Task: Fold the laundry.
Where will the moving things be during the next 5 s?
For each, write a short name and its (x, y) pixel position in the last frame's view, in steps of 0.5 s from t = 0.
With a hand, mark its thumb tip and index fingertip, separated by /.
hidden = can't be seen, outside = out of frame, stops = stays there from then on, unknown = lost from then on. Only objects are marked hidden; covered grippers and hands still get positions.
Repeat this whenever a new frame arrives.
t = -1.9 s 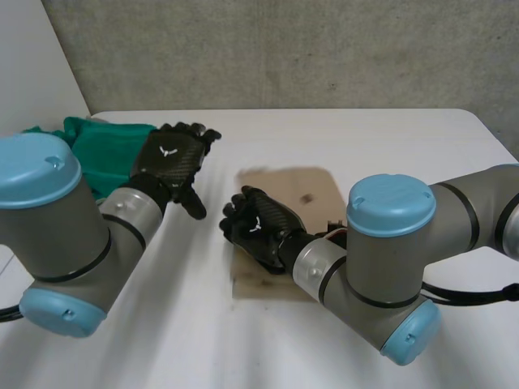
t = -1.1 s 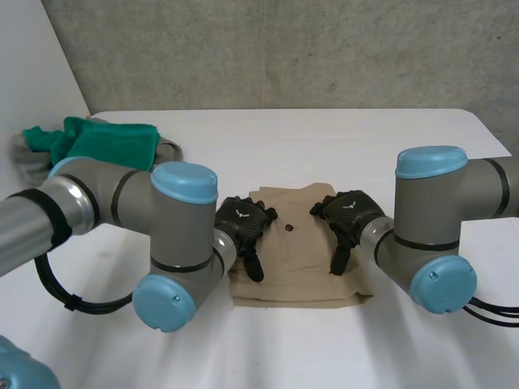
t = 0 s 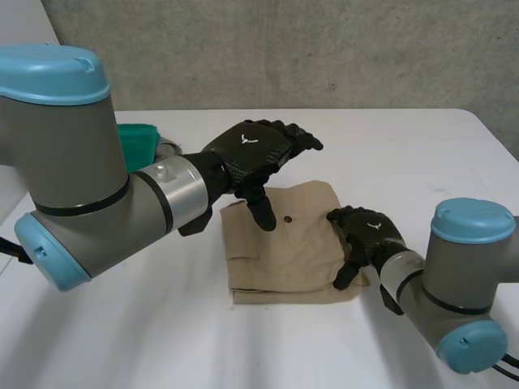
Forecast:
tan folded shorts: (290, 245) (305, 212) (397, 191) (489, 169) stops
green towel: (99, 160) (99, 160) (99, 160) (99, 160) (99, 160) (98, 159) (154, 152) (245, 212) (280, 255) stops
left black-gloved robot hand: (270, 227)/(320, 147) (269, 229)/(319, 149) (274, 229)/(325, 149) (278, 230)/(331, 148) (176, 196)/(211, 131) (96, 176)/(113, 133) (169, 170)/(186, 139) (219, 196)/(245, 136) (208, 232)/(235, 159) (185, 245)/(206, 181) (163, 259)/(178, 204)
right black-gloved robot hand: (338, 286)/(329, 217) (354, 207)/(345, 175) outside outside outside (349, 239)/(318, 176) (379, 226)/(353, 158) (390, 225)/(362, 155) (368, 235)/(336, 174) (337, 234)/(306, 186) (306, 233)/(276, 199)

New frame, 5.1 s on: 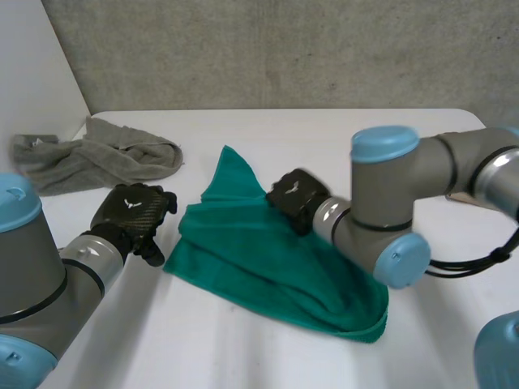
green towel: (280, 255) (280, 255) (280, 255) (292, 235) (293, 233) (294, 233) (294, 221) (295, 202) (296, 184) (298, 112) (301, 152)
left black-gloved robot hand: (158, 262)/(173, 208) (165, 262)/(182, 207) (165, 263)/(182, 207) (165, 260)/(182, 203) (192, 286)/(210, 239) (213, 291)/(231, 258) (205, 254)/(220, 226) (178, 197)/(193, 166) (151, 141)/(166, 107) (154, 51)/(164, 27) (173, 148)/(180, 120)
right black-gloved robot hand: (300, 233)/(270, 201) (339, 237)/(308, 189) (279, 254)/(261, 233) (377, 169)/(369, 150) (404, 214)/(387, 163) (419, 255)/(398, 189) (427, 248)/(404, 188) (434, 211)/(410, 165) (441, 174)/(416, 142) (429, 66)/(411, 37) (394, 171)/(367, 145)

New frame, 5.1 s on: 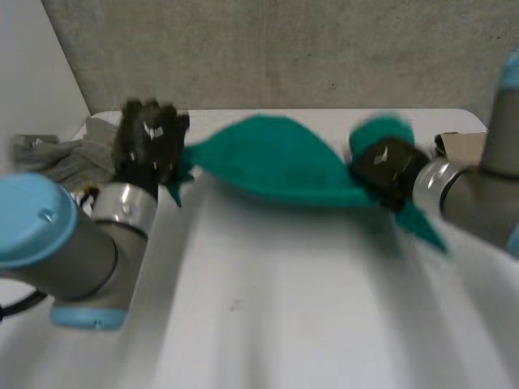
green towel: (302, 166) (308, 189) (312, 207) (309, 206) (307, 205) (302, 227) (297, 249) (290, 228) (288, 229) (284, 232) (288, 227)
left black-gloved robot hand: (177, 177)/(184, 148) (170, 192)/(177, 166) (165, 205)/(171, 180) (166, 207)/(171, 182) (166, 209)/(171, 183) (146, 237)/(160, 206) (126, 266)/(148, 229) (159, 209)/(171, 183) (146, 223)/(157, 203) (123, 220)/(133, 197) (117, 199)/(135, 174)
right black-gloved robot hand: (386, 203)/(357, 178) (406, 254)/(386, 213) (416, 292)/(405, 239) (388, 277)/(380, 233) (359, 263)/(356, 227) (407, 265)/(386, 230) (454, 268)/(416, 234) (417, 207)/(397, 182) (422, 243)/(399, 213) (443, 245)/(413, 210) (479, 203)/(444, 175)

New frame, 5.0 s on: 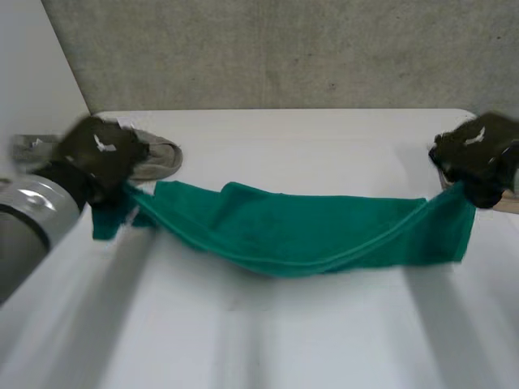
green towel: (288, 227) (296, 251) (301, 256) (304, 262) (305, 263) (320, 271) (316, 267) (316, 267) (315, 264) (312, 257) (300, 241)
left black-gloved robot hand: (117, 199)/(135, 174) (144, 245)/(158, 220) (141, 246)/(156, 222) (137, 242)/(152, 219) (131, 234)/(146, 212) (139, 221)/(155, 198) (162, 202)/(174, 178) stops
right black-gloved robot hand: (479, 203)/(444, 175) (435, 266)/(415, 245) (443, 301)/(409, 260) (445, 347)/(407, 302) (444, 333)/(411, 299) (441, 262)/(414, 232) (396, 290)/(369, 229) (360, 360)/(325, 292) (363, 342)/(333, 285) (372, 313)/(348, 266) (402, 266)/(379, 219)

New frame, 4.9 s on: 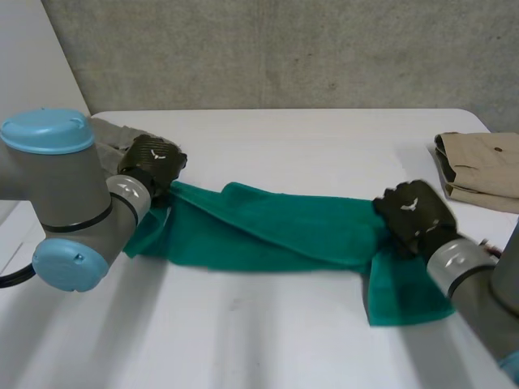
green towel: (300, 241) (298, 238) (302, 238) (304, 183) (293, 131) (279, 189) (284, 219) (286, 228) (287, 238) (285, 241) (282, 240)
left black-gloved robot hand: (164, 200)/(176, 177) (165, 206)/(177, 182) (158, 218)/(172, 195) (144, 158)/(159, 133) (142, 110)/(154, 84) (146, 228)/(158, 202) (144, 246)/(155, 221) (148, 231)/(159, 209) (152, 217)/(162, 196) (163, 203)/(175, 174) (170, 198)/(184, 157)
right black-gloved robot hand: (402, 254)/(379, 211) (402, 314)/(382, 251) (417, 292)/(395, 248) (480, 167)/(455, 135) (467, 104)/(447, 76) (437, 249)/(408, 215) (440, 275)/(412, 243) (441, 248)/(413, 219) (442, 222)/(413, 195) (452, 196)/(428, 154) (455, 188)/(438, 133)

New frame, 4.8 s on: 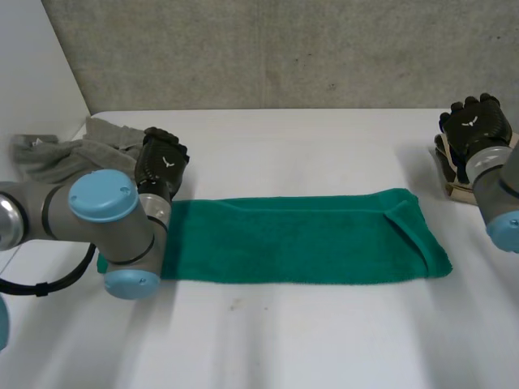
green towel: (282, 240) (282, 240) (282, 240) (284, 241) (283, 240) (283, 240) (308, 239) (327, 236) (301, 232) (287, 240) (272, 247)
left black-gloved robot hand: (173, 194)/(186, 157) (166, 202)/(181, 158) (160, 210)/(176, 158) (157, 216)/(174, 159) (155, 214)/(172, 156) (156, 217)/(173, 159) (157, 217)/(174, 158) (153, 214)/(170, 153) (141, 207)/(156, 143) (171, 236)/(184, 172) (202, 265)/(212, 201)
right black-gloved robot hand: (462, 180)/(443, 122) (445, 200)/(431, 150) (428, 220)/(419, 177) (415, 233)/(408, 210) (420, 190)/(413, 172) (424, 208)/(415, 162) (471, 229)/(459, 185) (476, 236)/(458, 200) (317, 212)/(284, 171) (332, 249)/(304, 206) (347, 285)/(324, 240)

